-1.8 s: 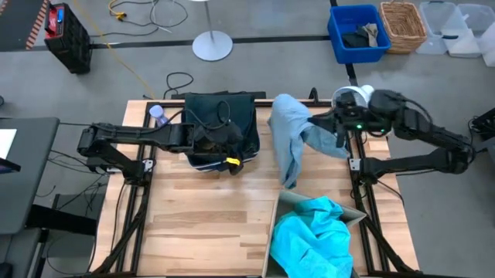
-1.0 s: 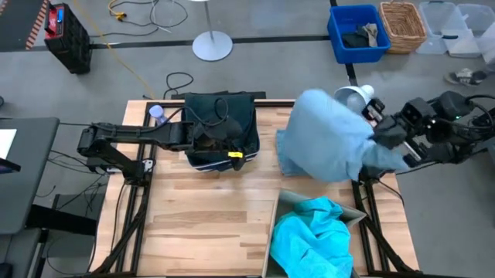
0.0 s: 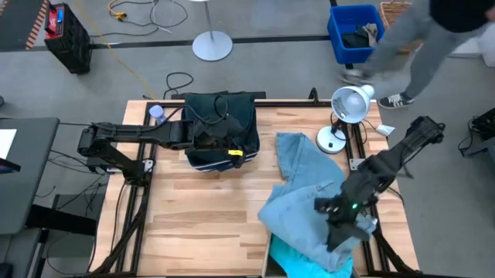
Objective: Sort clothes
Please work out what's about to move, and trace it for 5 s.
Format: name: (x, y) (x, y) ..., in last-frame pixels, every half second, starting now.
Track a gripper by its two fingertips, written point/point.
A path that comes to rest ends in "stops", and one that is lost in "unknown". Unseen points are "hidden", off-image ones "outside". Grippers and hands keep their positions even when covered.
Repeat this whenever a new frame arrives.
light blue jeans: (309, 205) (309, 207) (312, 208) (317, 209) (321, 208) stops
robot's left gripper: (248, 134)/(255, 146) (250, 140)/(255, 153) (251, 146)/(255, 159) (241, 141)/(245, 155) (233, 135)/(238, 149) (232, 133)/(238, 145) (231, 133)/(238, 144) (228, 131)/(236, 140) (209, 123)/(216, 133) (196, 123)/(200, 137) (193, 127)/(195, 141)
robot's right gripper: (329, 251)/(329, 251) (323, 270)/(321, 262) (301, 214)/(302, 204) (288, 223)/(291, 212) (310, 236)/(311, 226) (302, 240)/(301, 231) (320, 237)/(317, 224) (302, 173)/(308, 164) (285, 177)/(296, 172) (277, 179)/(289, 174) (277, 176)/(288, 169)

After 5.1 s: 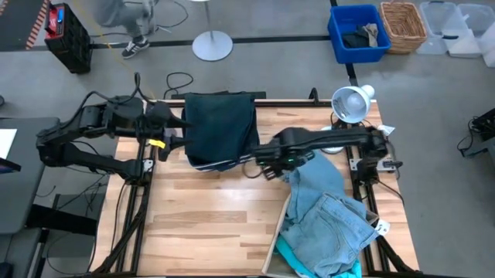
light blue jeans: (323, 210) (323, 210) (323, 210) (323, 210) (323, 211) (323, 212) (322, 211) (318, 208) (315, 201) (314, 207) (310, 208)
gray fabric bin: (319, 239) (319, 239) (319, 239) (319, 239) (319, 239) (319, 239) (319, 239) (318, 239) (314, 231) (311, 229) (309, 230)
turquoise garment: (318, 244) (318, 244) (318, 244) (318, 244) (318, 244) (318, 244) (318, 244) (317, 243) (313, 238) (309, 237) (306, 238)
robot's left gripper: (192, 126)/(194, 140) (192, 124)/(195, 137) (194, 123)/(197, 136) (194, 123)/(197, 136) (194, 122)/(197, 136) (194, 122)/(197, 136) (194, 123)/(197, 137) (194, 123)/(197, 137) (194, 123)/(197, 137) (195, 113)/(200, 124) (203, 113)/(209, 122)
robot's right gripper: (280, 170)/(292, 164) (295, 172)/(307, 167) (294, 179)/(305, 172) (285, 178)/(296, 172) (291, 182)/(304, 175) (292, 188)/(304, 179) (298, 188)/(298, 188) (292, 171)/(292, 171) (296, 147)/(296, 147) (303, 168)/(303, 168) (315, 219)/(315, 219)

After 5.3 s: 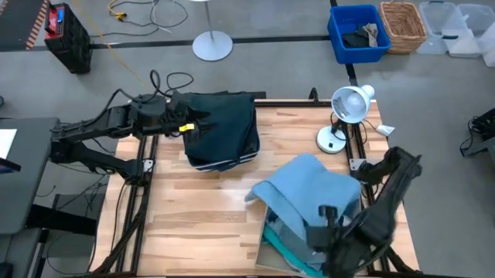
light blue jeans: (308, 204) (308, 206) (308, 209) (308, 210) (310, 210) (311, 210) (315, 210) (316, 210) (316, 209) (315, 212) (315, 218)
robot's left gripper: (210, 113)/(217, 123) (220, 120)/(226, 130) (237, 143)/(240, 155) (241, 154)/(241, 167) (227, 142)/(226, 156) (218, 133)/(219, 147) (217, 132)/(219, 145) (216, 130)/(220, 143) (216, 129)/(220, 142) (215, 127)/(221, 137) (216, 123)/(222, 133)
robot's right gripper: (313, 242)/(313, 242) (303, 255)/(305, 244) (296, 254)/(298, 234) (270, 197)/(279, 181) (262, 194)/(269, 178) (265, 193)/(270, 177) (271, 188)/(275, 174) (276, 184)/(276, 183) (277, 169)/(278, 169) (297, 186)/(297, 186) (333, 237)/(333, 237)

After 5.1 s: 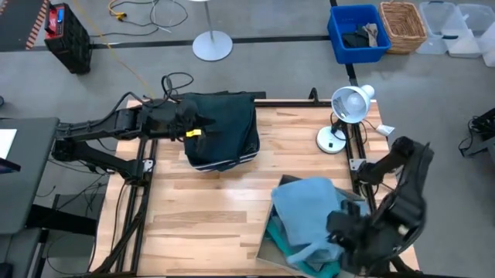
light blue jeans: (315, 219) (316, 225) (313, 225) (313, 227) (313, 230) (310, 235) stops
robot's left gripper: (216, 121)/(222, 131) (215, 116)/(222, 126) (217, 119)/(222, 130) (212, 118)/(214, 131) (199, 118)/(200, 133) (207, 116)/(211, 130) (211, 109)/(216, 121) (193, 99)/(198, 109) (190, 124)/(190, 124) (196, 139)/(196, 139) (196, 143)/(196, 143)
robot's right gripper: (330, 241)/(330, 241) (305, 265)/(306, 258) (292, 259)/(294, 247) (286, 218)/(286, 218) (310, 233)/(310, 233) (305, 243)/(305, 243) (309, 235)/(309, 234) (321, 165)/(321, 164) (286, 153)/(286, 153) (310, 144)/(310, 144) (306, 155)/(306, 155)

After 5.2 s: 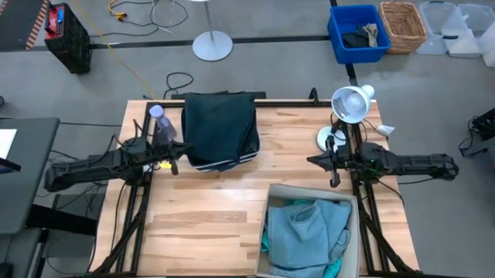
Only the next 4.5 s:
robot's left gripper: (194, 145)/(194, 145) (188, 149)/(188, 149) (193, 153)/(193, 153) (195, 156)/(195, 156) stops

